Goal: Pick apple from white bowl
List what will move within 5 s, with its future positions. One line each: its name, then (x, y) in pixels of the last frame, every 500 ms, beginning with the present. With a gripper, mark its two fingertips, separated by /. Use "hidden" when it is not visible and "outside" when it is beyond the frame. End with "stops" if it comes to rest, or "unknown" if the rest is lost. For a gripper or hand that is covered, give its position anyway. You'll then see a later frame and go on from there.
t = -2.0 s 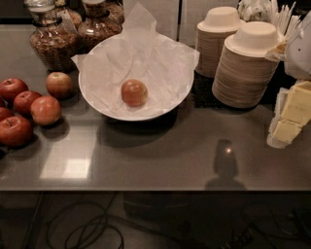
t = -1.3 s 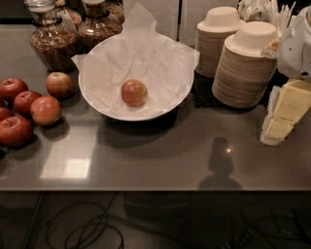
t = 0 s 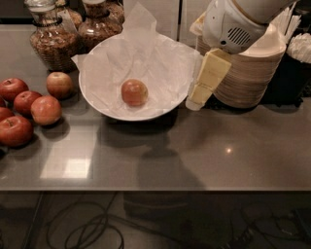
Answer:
robot gripper with yellow fingers: (192, 107)/(192, 33) (169, 103)/(175, 37) (148, 101)/(162, 41) (137, 100)/(152, 46) (127, 101)/(143, 52) (128, 106)/(141, 61) (129, 111)/(139, 70) (128, 110)/(136, 72) (126, 104)/(128, 79) stops

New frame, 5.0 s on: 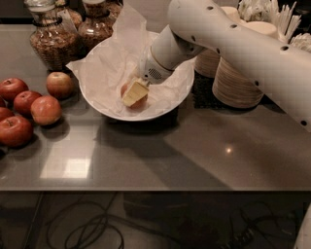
red apple: (134, 95) (132, 93) (130, 83) (140, 91) (152, 99) (149, 95) (137, 93) (132, 90) (131, 90) (135, 91) (136, 91)
robot gripper with yellow fingers: (126, 104)/(129, 82) (125, 100)/(128, 78) (124, 86)/(128, 64) (128, 65)/(127, 58) (128, 65)/(126, 58) (129, 71)/(130, 60) (135, 89)/(140, 64) (141, 101)/(153, 56) (144, 102)/(157, 56) (136, 110)/(146, 61) (136, 113)/(140, 62)

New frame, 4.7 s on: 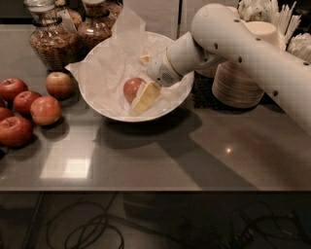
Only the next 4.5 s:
red apple: (136, 91) (135, 91) (135, 91) (134, 92) (134, 92) (134, 93) (134, 93) (133, 88) (130, 72) (129, 64)
robot gripper with yellow fingers: (134, 112)/(142, 62) (137, 114)/(140, 62) (136, 112)/(136, 65) (133, 108)/(133, 71) (130, 105)/(129, 76) (128, 104)/(128, 78) (128, 104)/(128, 78) (126, 98)/(126, 72) (124, 83)/(122, 55) (124, 76)/(121, 47)

